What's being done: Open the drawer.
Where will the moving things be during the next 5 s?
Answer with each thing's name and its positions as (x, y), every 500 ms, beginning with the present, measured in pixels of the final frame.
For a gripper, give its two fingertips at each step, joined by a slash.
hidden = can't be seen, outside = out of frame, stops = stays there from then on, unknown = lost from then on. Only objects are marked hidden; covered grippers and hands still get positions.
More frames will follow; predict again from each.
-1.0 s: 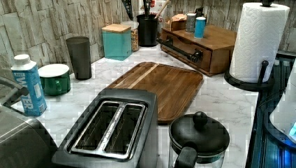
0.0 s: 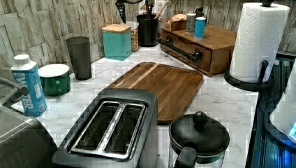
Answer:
wooden drawer with black handle: (201, 47) (201, 47) (201, 47) (201, 47) (201, 47) (201, 47) (201, 47) (201, 47) (201, 47) (197, 48) (189, 50)
black robot gripper: (124, 23)/(149, 18) (134, 27)/(155, 21) (148, 29)/(166, 22) (153, 33)/(171, 26) (158, 38)/(176, 30) (163, 49)/(179, 41) (166, 59)/(181, 51) (160, 58)/(177, 50) (160, 60)/(176, 52) (155, 61)/(171, 53) (145, 63)/(162, 55)

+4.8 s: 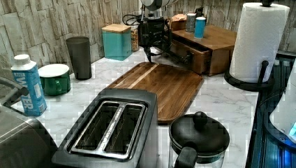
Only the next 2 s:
wooden drawer with black handle: (193, 49) (183, 52) (173, 54) (170, 55) (169, 55)
black robot gripper: (151, 62)/(166, 54) (138, 65)/(155, 56) (125, 68)/(143, 58) (123, 69)/(141, 59) (121, 70)/(139, 60)

